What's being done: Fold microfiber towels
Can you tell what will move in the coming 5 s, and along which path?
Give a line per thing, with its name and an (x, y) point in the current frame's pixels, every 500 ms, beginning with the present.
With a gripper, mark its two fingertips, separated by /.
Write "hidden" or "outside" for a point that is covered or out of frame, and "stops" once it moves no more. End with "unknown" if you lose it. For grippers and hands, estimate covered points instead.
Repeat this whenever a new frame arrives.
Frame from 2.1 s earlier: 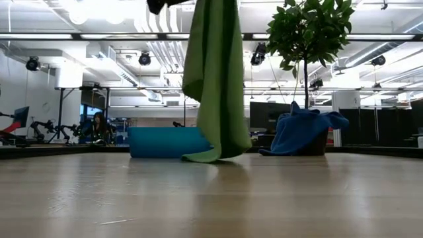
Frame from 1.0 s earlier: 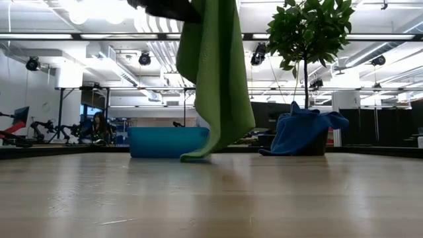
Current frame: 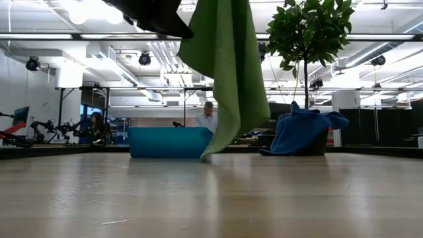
green microfiber towel: (228, 63) (223, 46) (218, 30) (215, 50) (235, 96) (220, 111) (222, 125) (232, 145) (228, 171) (228, 179) (228, 181)
robot's left gripper: (190, 34)/(192, 35) outside outside outside outside outside outside (146, 28)/(146, 28) (158, 105)/(158, 105) (178, 138)/(178, 138) (181, 141)/(182, 141)
robot's right gripper: outside outside outside outside outside outside outside (296, 8)/(296, 8) (289, 85)/(289, 85) (292, 120)/(292, 120) (292, 128)/(293, 130)

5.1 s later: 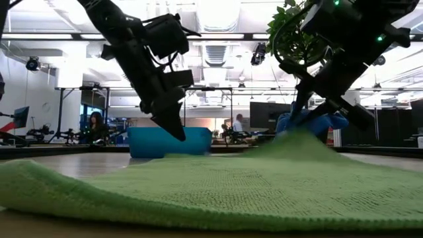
green microfiber towel: (228, 182) (228, 184) (228, 184) (228, 184) (228, 184) (227, 184) (225, 183) (225, 183) (224, 177) (221, 145) (217, 119)
robot's left gripper: (181, 139)/(183, 140) (180, 92)/(179, 82) (49, 13)/outside (56, 152)/outside (6, 194)/outside outside outside (0, 166)/(0, 166) outside outside outside
robot's right gripper: (291, 127)/(294, 130) (265, 71)/(272, 86) outside/(333, 21) outside outside outside outside outside outside outside outside

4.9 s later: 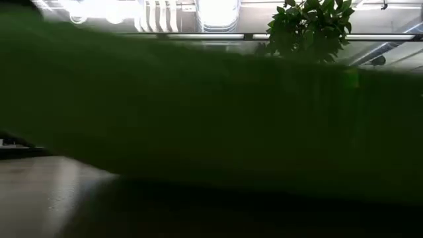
green microfiber towel: (218, 119) (211, 119) (224, 141) (234, 147) (239, 150) (240, 156) (242, 162) (243, 165) (245, 168) stops
robot's left gripper: outside outside (15, 75)/(15, 75) (103, 102)/(103, 102) (128, 112)/(128, 112) (134, 130)/(134, 130) (145, 134)/(145, 134) (147, 144)/(147, 144) (157, 124)/(156, 124) (134, 85)/(119, 71) (156, 120)/(150, 118)
robot's right gripper: outside outside outside (383, 95)/(383, 96) (346, 114)/(346, 114) (341, 127)/(341, 127) (330, 133)/(330, 133) (325, 138)/(325, 138) (313, 118)/(314, 121) (321, 48)/(312, 66) (311, 132)/(314, 142)

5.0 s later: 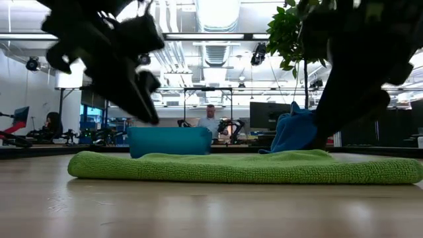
green microfiber towel: (245, 168) (223, 169) (211, 172) (204, 176) (198, 180) (195, 182) (232, 183) (244, 183) stops
robot's left gripper: (156, 120)/(150, 118) (128, 168)/(128, 168) (104, 191)/(104, 191) (183, 154)/(183, 154) (213, 131)/(213, 131) (209, 159)/(209, 159) (198, 167)/(198, 167) (201, 136)/(201, 136) (140, 64)/(140, 64) (82, 110)/(18, 109) (121, 162)/(50, 184)
robot's right gripper: (311, 132)/(314, 142) (316, 176)/(316, 176) (281, 170)/(281, 170) (265, 146)/(265, 146) (252, 138)/(252, 138) (213, 202)/(213, 202) (300, 205)/(300, 205) (300, 143)/(300, 143) (290, 80)/(290, 80) (271, 58)/(271, 58) (250, 12)/(250, 12)

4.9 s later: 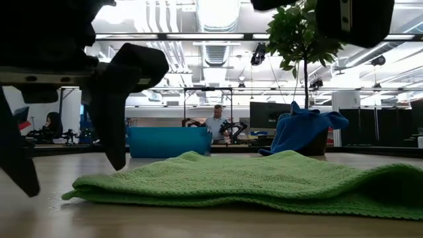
green microfiber towel: (245, 183) (245, 183) (248, 184) (253, 183) (258, 180) (258, 180) (253, 167) (247, 136) (254, 114) (248, 127) (244, 139)
robot's left gripper: (117, 164)/(42, 184) (121, 178)/(34, 201) outside (109, 207)/(108, 207) (125, 199)/(125, 199) (123, 199)/(123, 199) (109, 197)/(109, 197) (42, 116)/(42, 116) (109, 54)/(108, 54) (153, 86)/(153, 86) (185, 102)/(185, 102)
robot's right gripper: (252, 21)/(252, 21) (251, 11)/(252, 11) (274, 3)/(274, 3) outside (362, 129)/(313, 148) outside/(365, 211) (401, 228)/(395, 226) (412, 95)/(410, 96) (391, 78)/(390, 79) (323, 110)/(323, 110) (309, 107)/(309, 107)

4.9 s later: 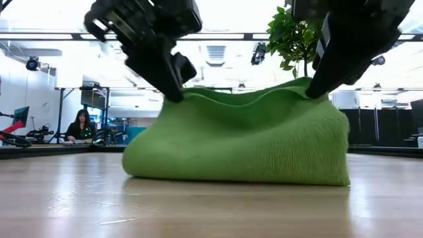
green microfiber towel: (243, 138) (244, 147) (241, 157) (241, 163) (241, 165) (242, 165) (246, 166) (251, 167) (224, 169) (201, 171) (196, 173)
robot's left gripper: (179, 99)/(179, 99) (194, 115)/(194, 115) (197, 134)/(197, 134) (202, 123)/(202, 121) (184, 129)/(184, 128) (160, 168)/(160, 168) (178, 126)/(178, 126) (198, 127)/(198, 127) (165, 164)/(165, 164) (120, 176)/(120, 176) (115, 124)/(115, 124)
robot's right gripper: (308, 105)/(308, 105) (312, 137)/(312, 137) (311, 152)/(311, 152) (297, 110)/(301, 117) (278, 121)/(283, 130) (302, 158)/(302, 158) (292, 156)/(292, 156) (314, 138)/(314, 139) (321, 177)/(321, 177) (279, 172)/(279, 172) (264, 85)/(264, 85)

